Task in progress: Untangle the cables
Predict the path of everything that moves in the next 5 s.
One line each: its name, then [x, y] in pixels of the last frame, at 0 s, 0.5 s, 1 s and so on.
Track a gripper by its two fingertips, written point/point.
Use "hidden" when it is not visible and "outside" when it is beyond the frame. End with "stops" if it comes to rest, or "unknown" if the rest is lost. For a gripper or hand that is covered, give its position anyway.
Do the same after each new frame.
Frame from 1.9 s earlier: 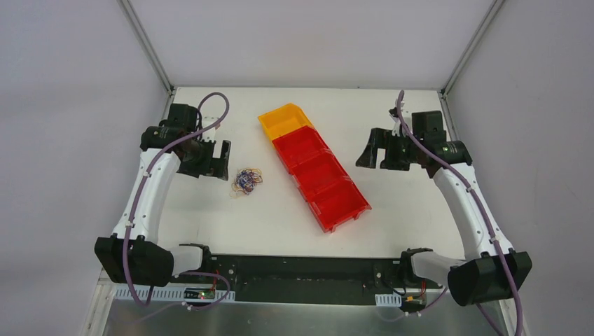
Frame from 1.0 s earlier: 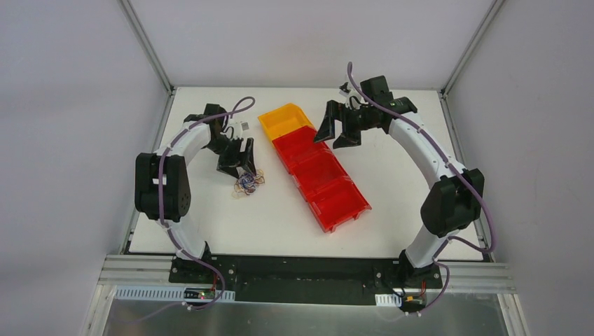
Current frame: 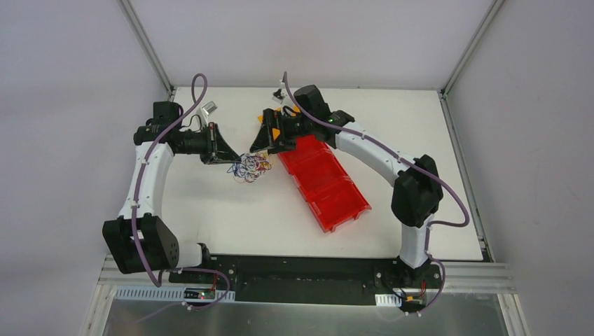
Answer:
blue cable: [247, 168] [244, 166] [241, 174] [235, 183] [258, 181] [268, 184] [232, 183] [197, 186] [189, 191] [197, 190] [201, 189]
long yellow cable: [261, 164] [282, 164] [299, 164] [311, 160] [297, 147] [271, 142] [271, 143] [293, 142] [292, 144] [268, 160] [250, 157]
short yellow cable: [259, 166] [280, 167] [297, 167] [307, 163] [294, 151] [268, 146] [268, 146] [287, 145] [282, 149] [257, 170] [237, 178]
red cable: [257, 166] [276, 165] [292, 166] [302, 162] [291, 153] [267, 148] [249, 145] [266, 144] [275, 151] [257, 173] [239, 184]
red cable: [254, 167] [272, 169] [288, 171] [295, 167] [286, 158] [267, 154] [231, 150] [180, 156] [181, 170] [207, 181] [223, 188]
white cable: [250, 168] [266, 169] [281, 172] [290, 169] [285, 166] [267, 170] [234, 165] [193, 169] [185, 184] [193, 188] [198, 190]
robot's left gripper: [241, 157]/[241, 157] [221, 152]/[222, 151] [170, 160]/[171, 160] [150, 174]/[152, 174] [157, 165]/[184, 163] [235, 143]/[251, 153] [212, 142]/[213, 142] [168, 160]/[169, 159] [174, 174]/[176, 174] [222, 152]/[237, 167] [248, 160]/[249, 160]
robot's right gripper: [251, 151]/[267, 153] [272, 161]/[272, 161] [302, 162]/[302, 162] [322, 150]/[322, 150] [305, 132]/[305, 132] [260, 131]/[260, 131] [272, 129]/[272, 129] [296, 133]/[296, 133] [293, 133]/[293, 133] [259, 150]/[259, 150] [261, 149]/[271, 153]

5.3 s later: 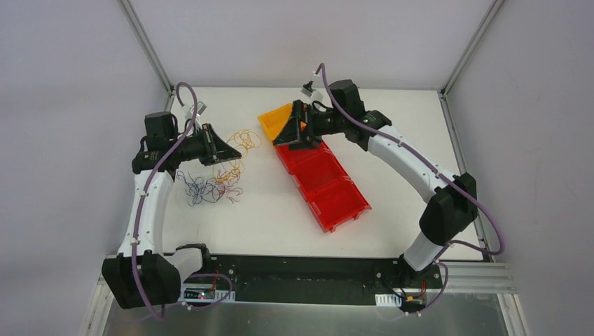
long yellow cable: [243, 144] [237, 126] [232, 119] [226, 117] [200, 107] [158, 108] [170, 116] [210, 124] [231, 131] [245, 135] [252, 138]
short yellow cable: [229, 173] [235, 161] [229, 156] [232, 153] [225, 145] [157, 134] [171, 142] [206, 158] [223, 161] [236, 165] [245, 165]
red cable: [230, 184] [243, 166] [237, 167] [244, 168] [274, 182] [306, 175] [305, 148] [288, 121] stops
robot's left gripper: [240, 152]/[241, 152] [236, 134]/[236, 133] [232, 127]/[232, 126] [230, 127]/[230, 126] [198, 110]/[199, 108] [157, 115]/[158, 114] [178, 126]/[178, 126] [208, 132]/[209, 132] [228, 138]/[229, 138] [246, 144]/[247, 144] [250, 147]/[250, 147]
robot's right gripper: [273, 144]/[287, 148] [259, 176]/[275, 167] [230, 190]/[246, 170] [242, 157]/[242, 157] [282, 168]/[282, 168] [309, 166]/[309, 166] [297, 114]/[297, 114] [285, 107]/[293, 103] [272, 124]/[289, 118] [261, 135]/[272, 134] [262, 141]/[267, 141]

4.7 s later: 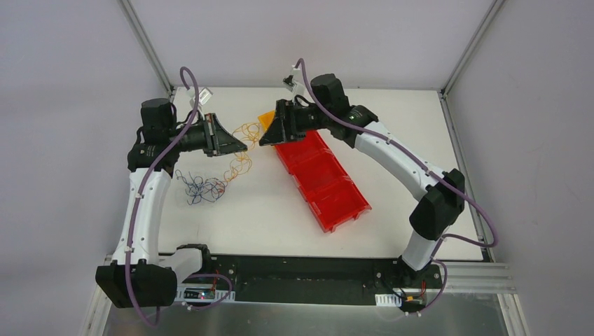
long yellow cable: [248, 136] [255, 139] [261, 143] [266, 147] [261, 148] [258, 146] [257, 142] [281, 118] [314, 94] [347, 81] [393, 63]
short yellow cable: [239, 166] [250, 164] [262, 162] [271, 161] [268, 164] [265, 168] [265, 165] [261, 163] [239, 160] [232, 173] [239, 190]
robot's left gripper: [247, 144]/[247, 144] [250, 148]/[250, 148] [248, 148]/[251, 148] [242, 143]/[250, 144] [240, 157]/[255, 166] [238, 164]/[252, 187] [257, 158]/[263, 184] [249, 178]/[249, 179] [217, 158]/[218, 159] [219, 162]/[220, 163] [209, 173]/[224, 180]
robot's right gripper: [260, 142]/[270, 142] [263, 142]/[266, 141] [274, 141]/[274, 141] [274, 143]/[274, 143] [272, 141]/[272, 141] [269, 135]/[269, 135] [264, 134]/[264, 134] [288, 104]/[288, 104] [350, 66]/[350, 66] [379, 53]/[379, 53] [395, 35]/[395, 35]

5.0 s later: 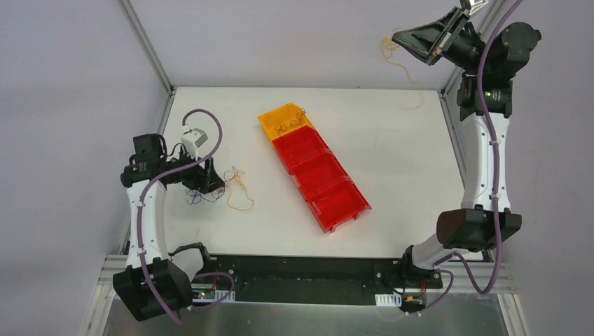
long yellow cable: [397, 61] [372, 77] [373, 79] [363, 91] [367, 93] [372, 95] [357, 98] [331, 98] [308, 98] [307, 114] [301, 137]
short yellow cable: [239, 191] [239, 193] [242, 195] [268, 167] [287, 148] [297, 141] [299, 144] [298, 149] stops
robot's left gripper: [209, 173]/[225, 181] [231, 192]/[245, 201] [244, 206]/[250, 211] [272, 183]/[272, 183] [301, 136]/[301, 136] [305, 136]/[306, 136] [296, 141]/[300, 148] [257, 131]/[268, 144] [247, 146]/[262, 161] [246, 146]/[262, 160] [238, 154]/[255, 163]
robot's right gripper: [395, 35]/[395, 35] [393, 39]/[393, 39] [388, 45]/[388, 45] [391, 47]/[391, 47] [387, 55]/[387, 55] [389, 56]/[389, 56] [374, 61]/[374, 61] [335, 64]/[335, 64] [313, 66]/[313, 66] [307, 87]/[307, 87] [298, 132]/[298, 132]

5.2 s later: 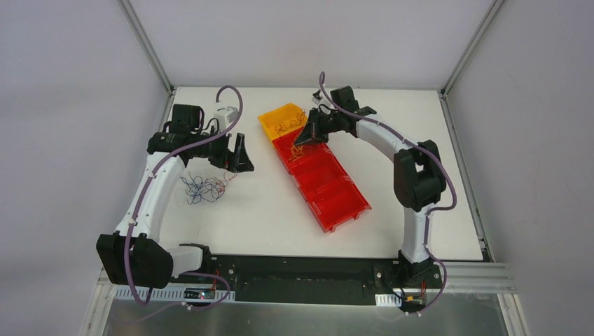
blue cable: [201, 189] [201, 189] [201, 189] [213, 186] [226, 186] [235, 190] [241, 200] [241, 203] [238, 210] stops
red cable: [226, 180] [226, 180] [226, 180] [230, 171] [238, 165] [246, 167] [251, 174] [253, 174] [264, 150] [270, 141] [277, 132]
white cable: [198, 190] [198, 190] [198, 190] [209, 182] [224, 177] [233, 181] [239, 190] [238, 193] [234, 200] stops
robot's left gripper: [236, 159]/[253, 166] [219, 161]/[241, 166] [193, 168]/[211, 179] [206, 172]/[207, 172] [223, 155]/[224, 155] [228, 159]/[229, 159] [233, 169]/[233, 170] [233, 172]/[233, 173] [222, 190]/[223, 191] [215, 204]/[216, 205] [222, 193]/[223, 193]
robot's right gripper: [295, 143]/[295, 143] [294, 148]/[301, 151] [298, 141]/[315, 143] [301, 147]/[316, 149] [265, 153]/[280, 152] [250, 153]/[266, 156] [254, 144]/[267, 155] [257, 156]/[257, 156] [281, 110]/[281, 110] [321, 52]/[321, 52] [300, 86]/[300, 86]

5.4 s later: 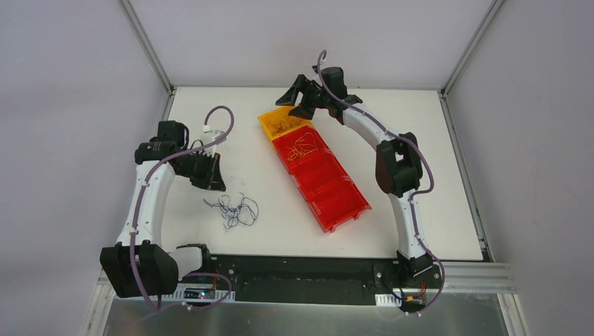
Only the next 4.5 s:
blue cable: [236, 211] [242, 180] [239, 183] [242, 195] [247, 203] stops
white cable: [233, 200] [239, 166] [234, 153] [214, 123] [204, 92] [239, 91] [274, 91] [293, 92] [313, 120] [316, 155]
robot's left gripper: [225, 187]/[226, 187] [228, 148]/[229, 148] [228, 136]/[228, 135] [190, 87]/[191, 87] [182, 73]/[183, 73] [221, 92]/[222, 92] [272, 90]/[273, 90] [275, 63]/[276, 63] [309, 100]/[310, 100] [303, 119]/[304, 120]
robot's right gripper: [278, 103]/[289, 112] [266, 145]/[280, 140] [247, 174]/[251, 170] [258, 198]/[258, 198] [257, 207]/[267, 201] [272, 179]/[288, 165] [333, 196]/[347, 182] [340, 204]/[356, 190] [350, 159]/[367, 159] [348, 158]/[364, 160]

